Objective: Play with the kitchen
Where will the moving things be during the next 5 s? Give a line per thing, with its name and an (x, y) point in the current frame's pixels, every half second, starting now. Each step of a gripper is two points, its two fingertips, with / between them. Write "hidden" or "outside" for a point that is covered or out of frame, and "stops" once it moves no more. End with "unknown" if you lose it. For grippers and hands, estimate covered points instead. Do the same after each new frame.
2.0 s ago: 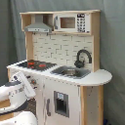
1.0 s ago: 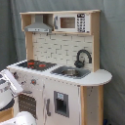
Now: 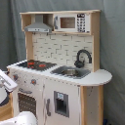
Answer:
white robot gripper: (8, 72)/(17, 79) (8, 73)/(17, 79) (9, 74)/(18, 78) (9, 74)/(19, 78) (10, 75)/(19, 78) (11, 75)/(19, 78) (13, 75)/(17, 77) (13, 75)/(17, 78) (13, 74)/(17, 78) stops

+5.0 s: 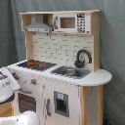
white robot gripper: (14, 74)/(17, 79) (14, 74)/(17, 79) (15, 74)/(17, 79) (14, 72)/(18, 81) (9, 72)/(13, 83) (3, 73)/(8, 86) (2, 75)/(7, 88) (0, 78)/(7, 90) (0, 80)/(6, 93) (5, 82)/(10, 95) (9, 85)/(14, 97)

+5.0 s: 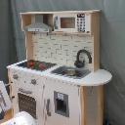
white oven door with window: (28, 106) (28, 106) (28, 106) (28, 106) (28, 106) (28, 106) (28, 106) (25, 108) (21, 109) (19, 109) (16, 109)
white robot gripper: (9, 85)/(14, 97) (13, 86)/(17, 98) (18, 87)/(21, 100) (22, 88)/(24, 100) (24, 87)/(26, 99) (27, 87)/(27, 98) (28, 90)/(28, 94) (23, 92)/(23, 95) (19, 93)/(19, 96) (16, 93)/(17, 96) (13, 93)/(14, 96)

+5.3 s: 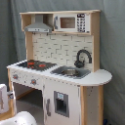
white robot gripper: (12, 93)/(12, 96) (9, 90)/(10, 97) (6, 87)/(7, 98) (4, 85)/(5, 99) (3, 86)/(3, 99) (3, 87)/(1, 100) (2, 84)/(0, 98) (3, 79)/(1, 92) (4, 70)/(4, 83) (5, 61)/(8, 75) (7, 59)/(10, 73)

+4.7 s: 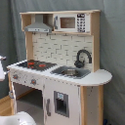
white robot gripper: (5, 58)/(9, 72) (8, 60)/(11, 74) (11, 62)/(13, 76) (14, 66)/(15, 80) (18, 73)/(17, 85) (22, 78)/(21, 89) (25, 81)/(23, 92) (26, 84)/(25, 94) (26, 86)/(24, 95) (24, 88)/(22, 97) (22, 89)/(21, 98)

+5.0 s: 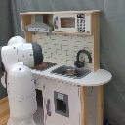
white oven door with window: hidden hidden hidden (13, 109) (9, 109) (8, 109) stops
white robot gripper: (22, 89)/(21, 98) (22, 90)/(20, 100) (21, 92)/(20, 102) (19, 94)/(18, 104) (15, 95)/(15, 105) (10, 95)/(11, 106) (8, 96)/(9, 106) (9, 92)/(10, 102) (9, 90)/(11, 100) (9, 89)/(11, 99) (9, 88)/(11, 98)

